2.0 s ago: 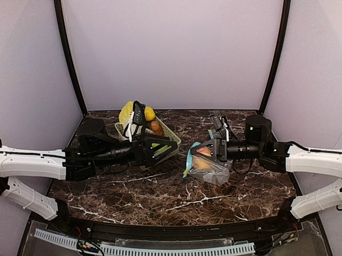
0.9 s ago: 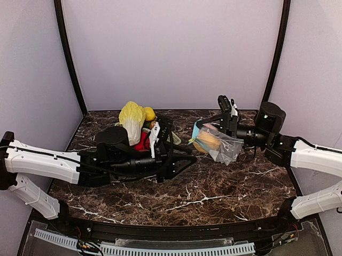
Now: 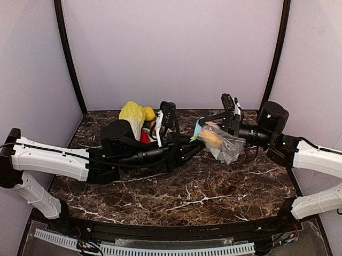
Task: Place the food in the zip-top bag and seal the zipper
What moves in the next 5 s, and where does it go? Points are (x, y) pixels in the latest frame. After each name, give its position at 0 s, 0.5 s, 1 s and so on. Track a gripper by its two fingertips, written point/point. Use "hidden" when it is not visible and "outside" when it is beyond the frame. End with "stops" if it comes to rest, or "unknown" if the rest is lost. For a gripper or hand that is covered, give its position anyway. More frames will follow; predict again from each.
clear zip-top bag with blue zipper: (218, 142) (212, 147) (209, 153) (211, 162) (210, 166) (207, 164) (199, 166) (187, 172) (175, 179) (175, 183) (177, 186)
peach: (211, 138) (211, 141) (211, 145) (211, 152) (209, 154) (206, 153) (199, 153) (188, 157) (180, 170) (181, 175) (183, 181)
robot's left gripper: (202, 141)/(205, 144) (194, 154)/(194, 154) (180, 148)/(180, 149) (172, 141)/(172, 142) (170, 145)/(177, 146) (180, 168)/(182, 163) (183, 166)/(183, 166) (171, 166)/(171, 167) (167, 175)/(167, 177) (168, 180)/(169, 181) (168, 180)/(168, 182)
robot's right gripper: (200, 123)/(199, 130) (200, 128)/(201, 134) (200, 133)/(200, 136) (199, 145)/(201, 145) (199, 148)/(200, 145) (195, 145)/(196, 141) (194, 145)/(195, 138) (194, 143)/(200, 136) (193, 152)/(205, 149) (181, 168)/(196, 167) (180, 174)/(195, 173)

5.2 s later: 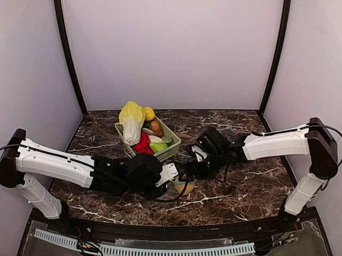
clear zip-top bag with blue zipper: (178, 188) (178, 186) (179, 185) (183, 176) (184, 178) (183, 178) stops
peach: (184, 184) (184, 184) (183, 184) (190, 170) (191, 176) (189, 177) (188, 177) stops
robot's left gripper: (167, 180)/(168, 182) (166, 181)/(167, 183) (166, 181)/(167, 183) (168, 180)/(168, 182) (162, 163)/(176, 177) (149, 135)/(165, 138) (147, 142)/(161, 143) (148, 143)/(162, 143) (148, 146)/(160, 145) (150, 145)/(161, 144) (152, 143)/(161, 142)
robot's right gripper: (180, 179)/(196, 178) (183, 169)/(200, 167) (194, 172)/(200, 171) (197, 155)/(197, 155) (198, 161)/(198, 161) (196, 162)/(196, 162) (194, 162)/(194, 162) stops

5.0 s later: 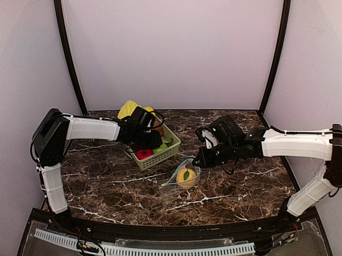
clear zip-top bag with blue zipper: (181, 179) (180, 181) (179, 182) (179, 179) (179, 177) (180, 177) (179, 177) (178, 177) (178, 177) (180, 174) (181, 171)
peach: (186, 179) (185, 181) (183, 182) (185, 178) (185, 174) (185, 174) (184, 175) (182, 176) (181, 177) (181, 174) (181, 172)
green pear: (159, 148) (159, 148) (159, 148) (168, 138) (182, 153) (183, 162) (181, 166) (183, 163) (184, 161) (185, 163) (186, 164)
robot's left gripper: (152, 143)/(161, 142) (154, 140)/(165, 139) (156, 139)/(162, 138) (157, 130)/(162, 129) (184, 134)/(188, 137) (189, 145)/(193, 149) (186, 153)/(190, 157) (181, 160)/(185, 164) (186, 144)/(191, 148) (184, 148)/(189, 152) (188, 149)/(193, 153)
robot's right gripper: (193, 163)/(193, 163) (192, 165)/(192, 165) (190, 166)/(191, 166) (192, 165)/(192, 164) (190, 158)/(190, 158) (190, 158)/(190, 158) (189, 158)/(190, 158) (190, 158)/(190, 158) (188, 158)/(189, 158) (187, 153)/(187, 153) (188, 152)/(189, 152)

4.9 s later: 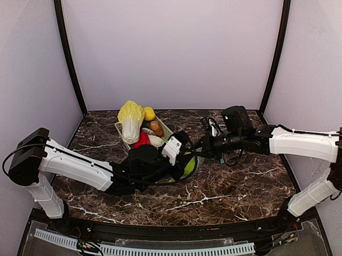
clear zip-top bag with blue zipper: (181, 171) (180, 171) (183, 179) (182, 181) (182, 181) (182, 181) (182, 181) (182, 181) (182, 181) (183, 181) (183, 169)
peach: (181, 172) (180, 172) (182, 181) (182, 186) (182, 186) (182, 186) (182, 186) (182, 186) (182, 186) (183, 185) (183, 172)
green pear: (186, 164) (184, 168) (180, 153) (174, 159) (176, 160) (178, 159) (196, 148) (215, 143) (218, 143) (218, 145) (209, 145)
robot's left gripper: (187, 148)/(193, 153) (187, 156)/(191, 160) (180, 135)/(185, 139) (175, 142)/(179, 144) (177, 144)/(181, 145) (179, 141)/(182, 142) (171, 141)/(183, 145) (183, 139)/(193, 147) (188, 158)/(192, 164) (192, 166)/(193, 166) (185, 145)/(185, 145)
robot's right gripper: (188, 152)/(188, 152) (188, 153)/(188, 153) (192, 162)/(192, 162) (191, 168)/(202, 171) (194, 151)/(203, 150) (177, 162)/(184, 158) (184, 151)/(192, 150) (209, 143)/(219, 145) (213, 143)/(222, 146) (214, 144)/(224, 147) (217, 142)/(225, 142)

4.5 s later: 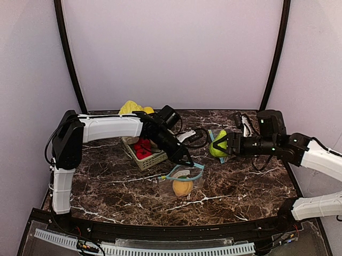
clear zip-top bag with blue zipper: (183, 181) (183, 170) (184, 159) (182, 157) (179, 163) (177, 163) (176, 163) (174, 166) (167, 165) (165, 164) (166, 161)
peach: (183, 186) (183, 173) (183, 160) (180, 159) (175, 166) (172, 166) (171, 164) (170, 168) (161, 168) stops
green pear: (219, 145) (209, 145) (200, 146) (193, 149) (188, 154) (184, 164) (186, 169) (187, 164) (178, 162) (175, 161) (175, 155)
robot's left gripper: (192, 165)/(193, 166) (186, 149)/(186, 149) (184, 139)/(185, 139) (183, 140)/(184, 140) (183, 149)/(183, 149) (176, 146)/(176, 146) (180, 150)/(180, 150) (179, 159)/(180, 159) (171, 153)/(171, 152) (170, 149)/(170, 149) (170, 145)/(170, 145)
robot's right gripper: (214, 144)/(224, 147) (218, 141)/(225, 142) (195, 155)/(201, 153) (186, 146)/(195, 146) (182, 156)/(194, 155) (178, 168)/(188, 166) (179, 171)/(190, 170) (181, 163)/(191, 166) (172, 159)/(185, 163) (178, 158)/(192, 161) (177, 162)/(188, 162)

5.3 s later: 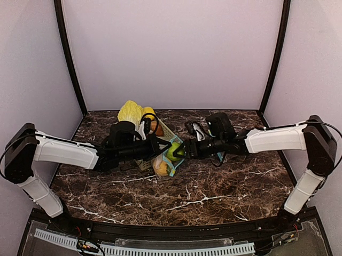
clear zip-top bag with blue zipper: (167, 159) (167, 159) (169, 160) (180, 161) (192, 162) (195, 165) (196, 166) (196, 170) (197, 173) (197, 176) (198, 178)
peach: (161, 167) (162, 167) (163, 172) (177, 173) (191, 174) (193, 176) (191, 177) (190, 180) (190, 181) (190, 182) (190, 185)
green pear: (175, 151) (172, 151) (172, 153) (183, 155) (195, 157) (199, 159) (200, 161) (200, 164) (202, 167) (204, 171) (206, 174)
robot's left gripper: (171, 145)/(171, 145) (172, 146)/(172, 146) (170, 147)/(170, 146) (170, 150)/(170, 150) (166, 147)/(179, 148) (173, 174)/(186, 182) (178, 176)/(188, 181) (185, 177)/(186, 178) stops
robot's right gripper: (174, 154)/(183, 155) (172, 150)/(179, 150) (180, 147)/(185, 147) (178, 147)/(179, 147) (199, 148)/(199, 148) (206, 151)/(206, 152) (206, 152)/(206, 153) (202, 153)/(209, 156) (195, 160)/(211, 163) (198, 166)/(214, 167) (199, 166)/(218, 165)

